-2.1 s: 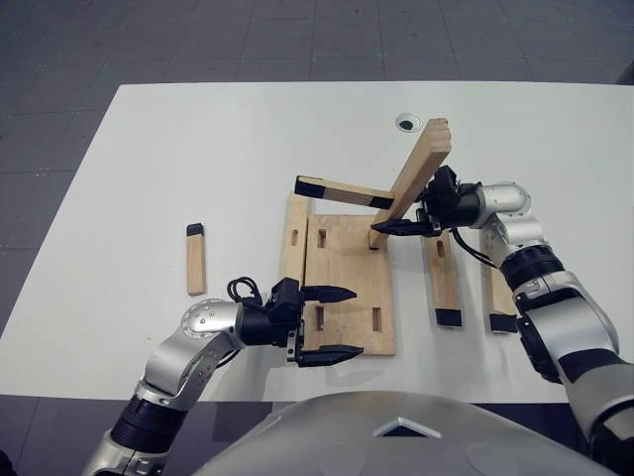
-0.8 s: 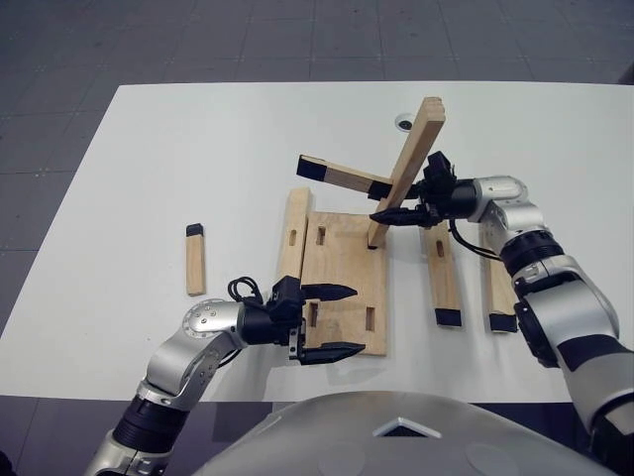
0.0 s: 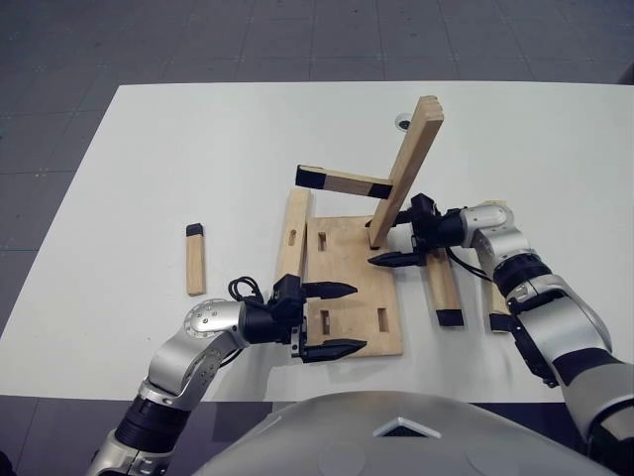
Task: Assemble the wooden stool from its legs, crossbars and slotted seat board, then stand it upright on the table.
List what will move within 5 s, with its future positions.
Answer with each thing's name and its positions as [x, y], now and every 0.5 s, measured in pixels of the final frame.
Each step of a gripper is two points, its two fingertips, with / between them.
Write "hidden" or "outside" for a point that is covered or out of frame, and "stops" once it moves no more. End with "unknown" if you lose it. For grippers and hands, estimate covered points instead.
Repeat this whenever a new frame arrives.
slotted wooden seat board: [354, 285] [359, 286] [359, 286] [359, 286] [359, 286] [359, 286] [359, 286] [359, 286] [354, 291] [350, 296] [350, 297]
slotted wooden leg: [407, 171] [409, 169] [409, 169] [409, 169] [409, 169] [409, 169] [409, 169] [409, 172] [420, 185] [432, 199] [442, 219]
wooden crossbar with black ends: [344, 182] [346, 181] [346, 181] [346, 181] [346, 181] [346, 181] [346, 181] [347, 186] [356, 191] [366, 196] [379, 205]
slotted wooden leg: [498, 266] [502, 268] [510, 271] stops
left gripper: [358, 290]/[368, 343] [354, 285]/[368, 333] [359, 260]/[373, 315] [349, 274]/[362, 322] [360, 291]/[365, 344] [360, 293]/[365, 345] [360, 293]/[366, 345] [361, 293]/[367, 345] [350, 302]/[351, 355] [340, 311]/[335, 366] [339, 301]/[342, 359]
right gripper: [368, 261]/[366, 225] [390, 276]/[392, 228] [422, 216]/[442, 172] [551, 0]/[620, 0] outside [405, 0]/[481, 0] [355, 0]/[426, 0] [344, 49]/[411, 19] outside outside outside

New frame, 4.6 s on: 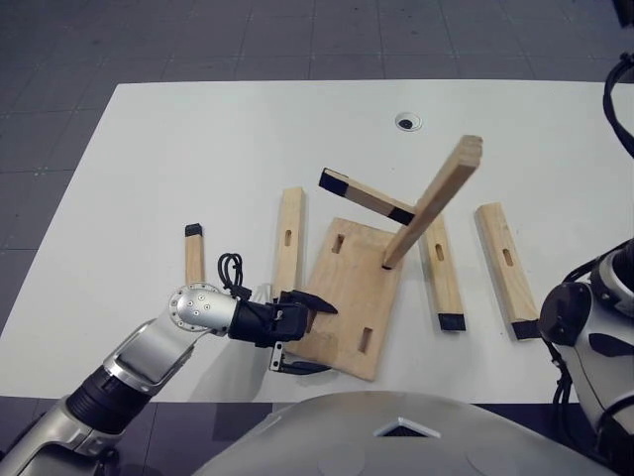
slotted wooden seat board: [349, 297] [350, 297] [351, 297] [352, 297] [352, 297] [352, 297] [356, 309] [361, 314] [376, 313] [368, 292] [328, 266]
slotted wooden leg: [434, 201] [445, 223] [455, 246] [462, 259] [462, 259] [462, 259] [474, 257] [481, 256] [500, 248] [471, 214] [389, 165]
wooden crossbar with black ends: [368, 197] [382, 207] [396, 216] [405, 221] [405, 221] [405, 221] [409, 226] [413, 228] [430, 224] [406, 198] [329, 166]
slotted wooden leg: [287, 246] [283, 244] [280, 241] [277, 240] [277, 240] [277, 240] [277, 240] [277, 240] [277, 240] [277, 240] [270, 238]
slotted wooden leg: [442, 265] [442, 265] [442, 265] [442, 265] [442, 265] [442, 265] [446, 265] [449, 264] [458, 260] stops
left gripper: [338, 312]/[332, 368] [339, 299]/[344, 357] [341, 285]/[357, 346] [314, 267]/[340, 322] [269, 253]/[303, 291] [278, 286]/[303, 325] [293, 305]/[314, 352] [299, 315]/[327, 358] [318, 314]/[355, 350] [305, 295]/[349, 312] [269, 283]/[318, 286]
right gripper: outside outside outside [540, 229]/[616, 220] [509, 276]/[575, 267] [495, 283]/[559, 276] [499, 271]/[566, 264] [501, 269]/[568, 263] [503, 265]/[570, 259] [506, 258]/[575, 252] [505, 256]/[574, 250]

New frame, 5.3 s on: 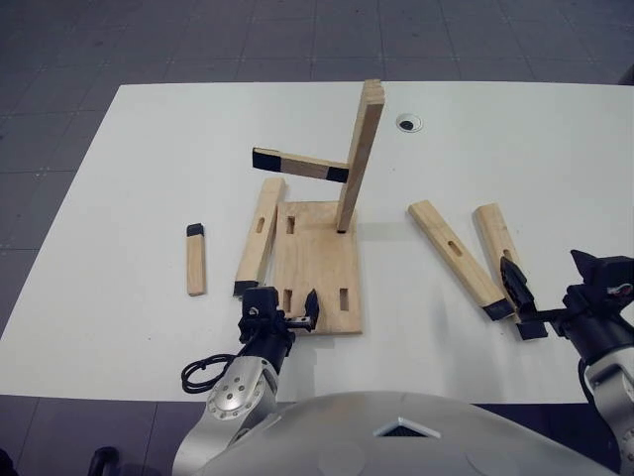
slotted wooden leg: [360, 156] [367, 162] [375, 167] [383, 172] stops
wooden crossbar with black ends: [300, 166] [306, 172] [314, 171] [322, 170] stops
slotted wooden leg: [510, 271] [510, 271] [510, 271] [510, 271] [512, 269] [514, 268] [515, 269] [514, 266] [557, 182] [514, 131] [400, 160]
left gripper: [266, 288]/[314, 289] [267, 287]/[317, 295] [251, 265]/[304, 272] [234, 242]/[292, 250] [230, 240]/[288, 247] [230, 243]/[287, 249] [236, 248]/[292, 254] [236, 249]/[293, 255] [249, 233]/[298, 251] [281, 234]/[286, 288] [314, 238]/[302, 310]
right gripper: [502, 256]/[571, 250] [500, 258]/[569, 251] [500, 287]/[563, 276] [500, 316]/[558, 301] [502, 315]/[552, 294] [506, 311]/[548, 283] [516, 322]/[549, 288] [522, 310]/[549, 283] [552, 241]/[582, 227] [521, 267]/[543, 234] [449, 313]/[463, 263]

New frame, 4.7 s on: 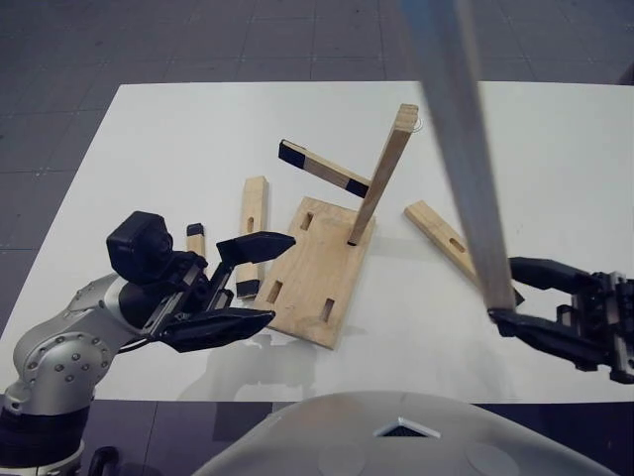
slotted wooden leg: [466, 134] [357, 178] [248, 221] [247, 211] [246, 200] [246, 231] [259, 250] [257, 253] [196, 210] [207, 203] [208, 196]
left gripper: [296, 241]/[275, 314] [326, 236]/[319, 308] [357, 231]/[364, 301] [358, 236]/[364, 293] [360, 240]/[364, 284] [359, 265]/[363, 310] [362, 279]/[364, 323] [355, 280]/[359, 323] [300, 237]/[307, 276] [277, 224]/[286, 257] [280, 218]/[289, 252]
right gripper: [487, 312]/[503, 262] [424, 313]/[436, 264] [361, 313]/[369, 267] [357, 312]/[365, 266] [352, 311]/[362, 265] [348, 326]/[355, 281] [348, 334]/[350, 283] [357, 326]/[364, 251] [383, 303]/[406, 239] [338, 332]/[356, 266] [315, 313]/[333, 255]

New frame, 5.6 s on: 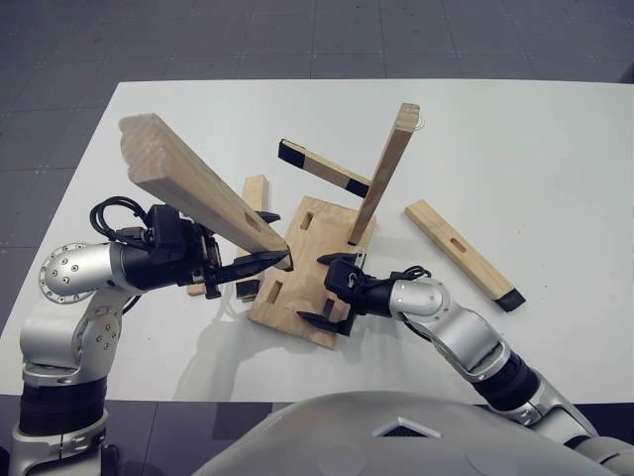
slotted wooden seat board: [317, 271] [325, 283] [327, 290] [334, 287] [339, 286] [339, 286] [340, 286] [339, 285] [339, 280] [341, 274] [350, 274]
slotted wooden leg: [384, 174] [349, 162] [346, 166] [343, 162] [341, 159] [342, 159] [343, 159] [344, 159] [346, 157] [349, 153] [352, 151]
wooden crossbar with black ends: [324, 170] [291, 184] [289, 192] [289, 193] [289, 194] [291, 193] [292, 193] [292, 192] [294, 191] [298, 189] [304, 189]
slotted wooden leg: [206, 195] [196, 193] [201, 196] [204, 190] [208, 187] [216, 193] [225, 200] [229, 202] [231, 201] [235, 201] [245, 206]
left gripper: [280, 217]/[290, 252] [274, 214]/[284, 250] [267, 217]/[277, 249] [256, 211]/[274, 237] [249, 206]/[272, 228] [258, 209]/[278, 230] [268, 213]/[284, 232] [272, 214]/[288, 233] [273, 211]/[289, 230] [276, 210]/[292, 229] [285, 217]/[300, 235]
right gripper: [296, 312]/[316, 260] [363, 313]/[380, 261] [369, 315]/[388, 263] [381, 302]/[405, 252] [390, 291]/[418, 243] [391, 287]/[419, 241] [391, 284]/[421, 238] [390, 282]/[421, 235] [388, 279]/[420, 232] [387, 275]/[420, 227] [373, 259]/[410, 206]

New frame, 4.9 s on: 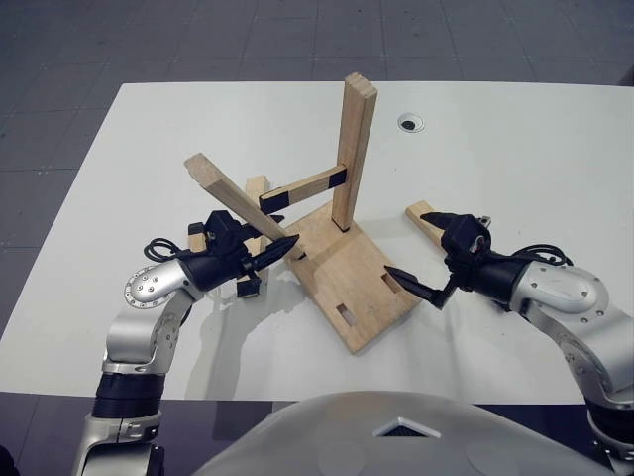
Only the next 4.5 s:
slotted wooden seat board: [350, 274] [353, 273] [355, 272] [356, 272] [356, 272] [362, 270] [370, 268] [374, 293] [380, 297] [381, 296]
slotted wooden leg: [352, 152] [355, 150] [357, 149] [359, 149] [360, 150] [375, 147] [397, 148] [420, 176] [428, 181] [429, 178]
wooden crossbar with black ends: [303, 189] [307, 188] [309, 188] [310, 187] [312, 187] [326, 187] [341, 186] [356, 204] [363, 208] [364, 207]
slotted wooden leg: [245, 206] [248, 205] [249, 205] [250, 206] [251, 207] [266, 199] [281, 192] [290, 200] [297, 205] [297, 204]
left gripper: [284, 217]/[299, 235] [288, 216]/[303, 234] [289, 216]/[305, 233] [290, 217]/[306, 234] [290, 217]/[306, 235] [299, 208]/[317, 229] [311, 201]/[329, 225] [322, 214]/[335, 241] [327, 221]/[340, 255] [326, 224]/[338, 269]
right gripper: [383, 266]/[419, 216] [334, 233]/[374, 168] [298, 161]/[314, 114] [274, 167]/[275, 133] [270, 195]/[271, 165] [327, 192]/[343, 157] [400, 176]/[428, 145] [439, 174]/[468, 148] [487, 143]/[520, 124] [538, 98]/[575, 86]

